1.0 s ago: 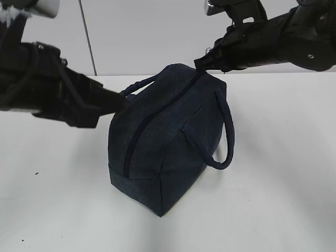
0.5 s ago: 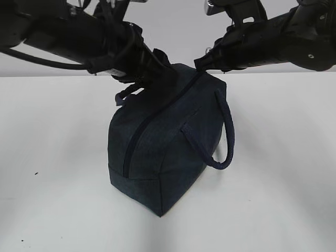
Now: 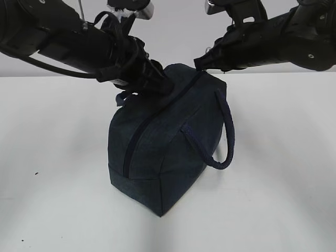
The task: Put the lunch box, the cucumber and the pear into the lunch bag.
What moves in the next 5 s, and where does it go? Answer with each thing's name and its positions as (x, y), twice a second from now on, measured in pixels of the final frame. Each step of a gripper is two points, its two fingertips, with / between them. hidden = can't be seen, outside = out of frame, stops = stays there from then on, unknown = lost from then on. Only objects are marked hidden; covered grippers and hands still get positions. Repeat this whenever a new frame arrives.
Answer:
dark blue lunch bag: (167, 137) (161, 127) (154, 121) (149, 120) stops
robot's left gripper: (164, 85)/(172, 89) (168, 86)/(168, 87) (149, 68)/(149, 68) (142, 61)/(150, 64) (126, 84)/(140, 92) (59, 84)/(78, 91) outside outside stops
robot's right gripper: (217, 57)/(217, 57) (220, 58)/(221, 58) (225, 79)/(225, 79) (229, 82)/(234, 82) (222, 65)/(247, 60) (208, 99)/(237, 87) (292, 171)/(319, 150) outside stops

